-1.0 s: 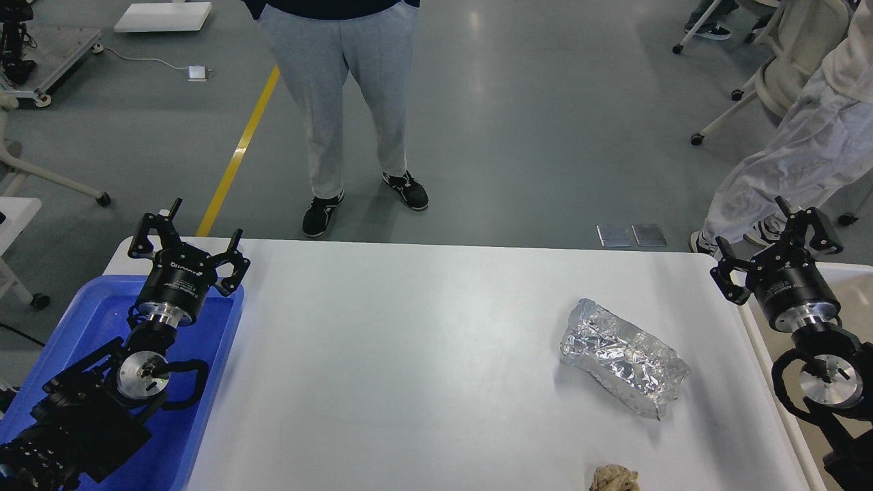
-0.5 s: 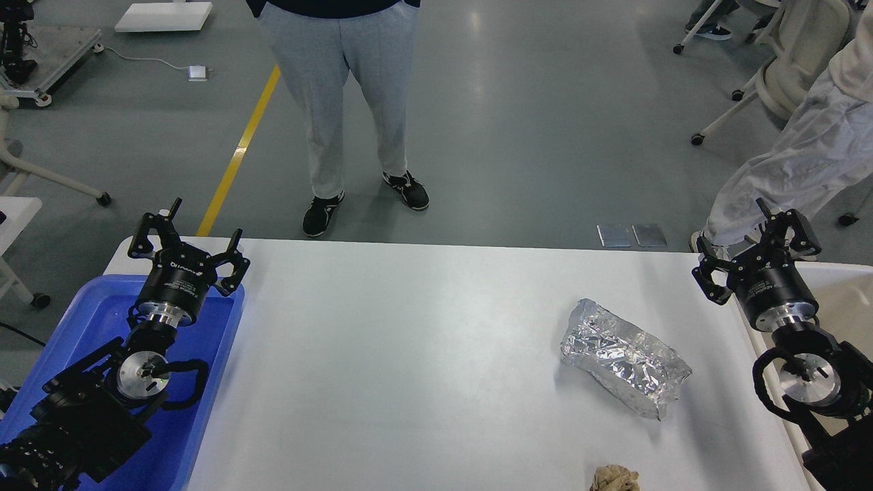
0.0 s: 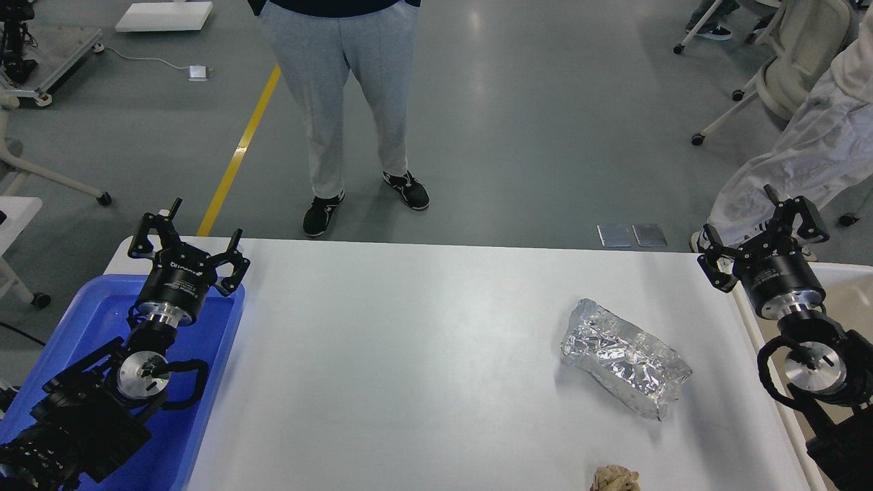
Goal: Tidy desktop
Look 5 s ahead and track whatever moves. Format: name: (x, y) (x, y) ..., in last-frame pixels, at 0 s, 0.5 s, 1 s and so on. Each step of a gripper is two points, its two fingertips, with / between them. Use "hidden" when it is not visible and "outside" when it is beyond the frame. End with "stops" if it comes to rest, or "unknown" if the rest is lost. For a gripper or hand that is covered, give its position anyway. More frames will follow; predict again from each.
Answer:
crumpled silver foil bag: (623, 357) (623, 357) (623, 357) (623, 357) (623, 357) (623, 357) (623, 357) (622, 356) (614, 352) (627, 315) (664, 247)
robot's right gripper: (779, 186)/(721, 220) (786, 189)/(728, 223) (775, 185)/(725, 227) (730, 194)/(732, 239) (649, 257)/(691, 265) (641, 308)/(687, 303) (630, 326)/(675, 322) (635, 343)/(674, 339) (649, 348)/(649, 348) (651, 342)/(651, 342) (693, 267)/(693, 267)

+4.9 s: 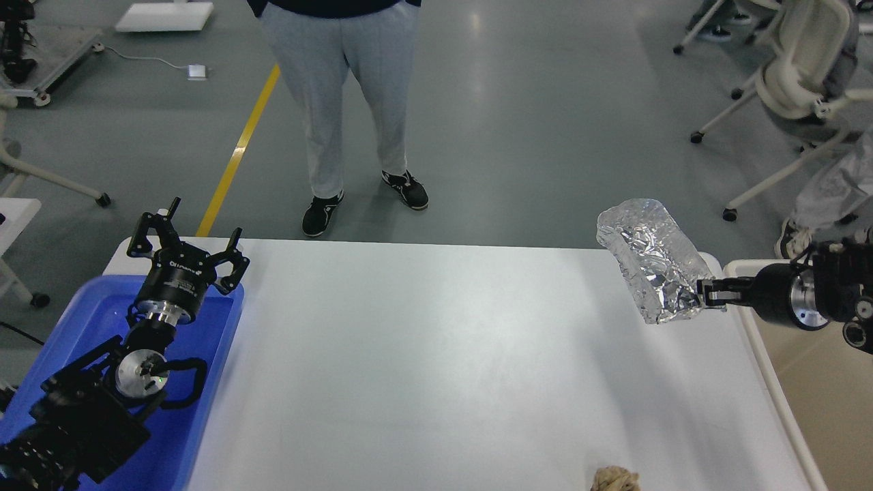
crumpled silver foil bag: (655, 259) (693, 208) (775, 184) (856, 260) (868, 334) (867, 375) (868, 382) hidden hidden hidden hidden
robot's right gripper: (683, 287)/(683, 287) (721, 225)/(721, 225) (803, 211)/(803, 211) outside outside outside outside outside outside outside/(865, 359) (818, 222)/(776, 264)

